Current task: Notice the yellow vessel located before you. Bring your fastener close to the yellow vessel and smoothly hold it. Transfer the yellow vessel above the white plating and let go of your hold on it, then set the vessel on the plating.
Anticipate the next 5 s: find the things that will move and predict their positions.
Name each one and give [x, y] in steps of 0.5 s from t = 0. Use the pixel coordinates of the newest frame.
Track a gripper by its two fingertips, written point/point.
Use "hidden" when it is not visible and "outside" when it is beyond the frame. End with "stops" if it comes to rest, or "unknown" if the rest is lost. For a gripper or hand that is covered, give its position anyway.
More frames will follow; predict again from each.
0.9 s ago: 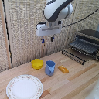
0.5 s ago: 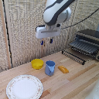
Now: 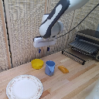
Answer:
yellow bowl: [37, 64] [37, 64] [37, 64] [37, 64] [37, 62] [36, 60] [34, 56] [29, 55] [24, 61] [22, 69] [25, 78]
gripper: [48, 51]/[40, 52] [47, 58]/[39, 60] [45, 62]/[38, 64] [44, 63]/[39, 64] [43, 63]/[41, 64] [42, 60]/[42, 61] [40, 55]/[40, 55] [33, 51]/[33, 51] [28, 57]/[28, 57] [28, 67]/[28, 67] [32, 77]/[31, 78]

